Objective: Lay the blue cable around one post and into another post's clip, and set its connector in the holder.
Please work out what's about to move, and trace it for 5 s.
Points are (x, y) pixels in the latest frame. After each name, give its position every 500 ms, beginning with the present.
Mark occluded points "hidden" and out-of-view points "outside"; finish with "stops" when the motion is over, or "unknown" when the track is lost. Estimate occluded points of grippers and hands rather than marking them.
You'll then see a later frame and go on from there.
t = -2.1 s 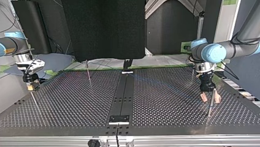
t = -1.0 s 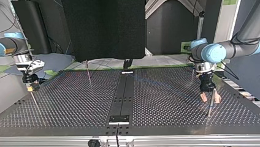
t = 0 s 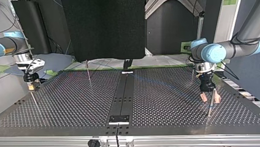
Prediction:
robot's left gripper: (209, 96) (209, 96) (209, 96) (207, 95) (205, 92) (208, 87) (211, 76) (226, 77) (238, 86) (232, 95) (236, 103)

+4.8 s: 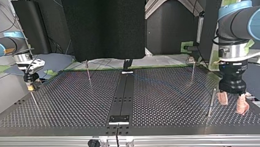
robot's left gripper: (232, 100) (241, 108) (207, 92) (200, 82) (201, 80) (213, 82) (218, 83) stops

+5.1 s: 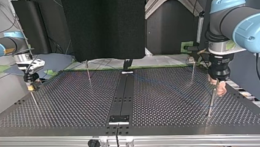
robot's left gripper: (217, 82) (216, 81) (192, 75) (171, 64) (156, 51) (150, 37) (153, 29) (156, 23) (154, 27) (154, 32) (153, 36)

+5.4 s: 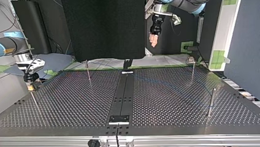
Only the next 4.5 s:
robot's left gripper: (153, 39) (156, 43) (157, 45) stops

